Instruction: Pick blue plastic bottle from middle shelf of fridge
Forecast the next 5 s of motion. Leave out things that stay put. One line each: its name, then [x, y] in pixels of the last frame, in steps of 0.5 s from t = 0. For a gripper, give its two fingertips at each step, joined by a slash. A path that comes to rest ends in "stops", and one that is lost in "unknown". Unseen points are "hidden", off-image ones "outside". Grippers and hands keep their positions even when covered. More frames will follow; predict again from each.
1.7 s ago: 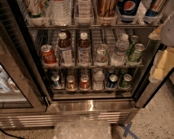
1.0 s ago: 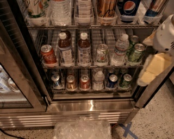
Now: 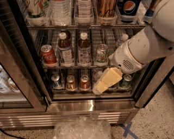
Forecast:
robot gripper: [95, 92]/[109, 58] [81, 97]/[100, 69] [69, 100]/[92, 76] [58, 102]/[86, 79] [46, 103]/[79, 83] [49, 98]/[86, 83] [51, 93]/[92, 83] [57, 85]/[100, 83] [56, 83]/[100, 83] stops

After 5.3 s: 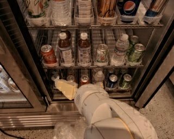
white-capped iced tea bottle: [84, 50] [84, 50] [84, 50] [84, 50] [84, 50] [84, 50] [84, 50] [84, 50] [83, 49] [83, 47] [85, 46]
robot gripper: [56, 83]/[100, 83] [59, 81]/[101, 80] [62, 76]/[100, 73] [62, 70]/[99, 67] [62, 66]/[99, 61] [64, 65]/[100, 59] [66, 68]/[102, 61] [67, 69]/[97, 62] [59, 67]/[87, 59] [54, 64]/[80, 57] [57, 60]/[82, 54]

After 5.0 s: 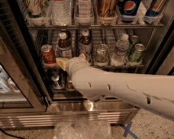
robot gripper: [57, 60]/[82, 54] [57, 61]/[85, 57] [55, 61]/[83, 58] [52, 60]/[80, 57] [51, 58]/[76, 55] [53, 57]/[77, 54] [54, 56]/[76, 53] [54, 54]/[75, 51] [56, 52]/[74, 50] [57, 52]/[74, 50] [58, 51]/[74, 50]

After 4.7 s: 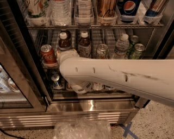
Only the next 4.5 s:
white-capped iced tea bottle: [66, 49] [67, 50] [67, 50] [67, 49] [67, 49] [67, 49] [67, 50] [67, 50] [66, 50] [62, 54]
robot gripper: [58, 52]/[74, 50] [59, 51]/[75, 50] [59, 51]/[75, 50] [59, 51]/[75, 50] [59, 50]/[75, 49] [59, 50]/[75, 49] [58, 51]/[75, 49] [59, 51]/[75, 49] [57, 50]/[74, 49] [53, 56]/[72, 52]

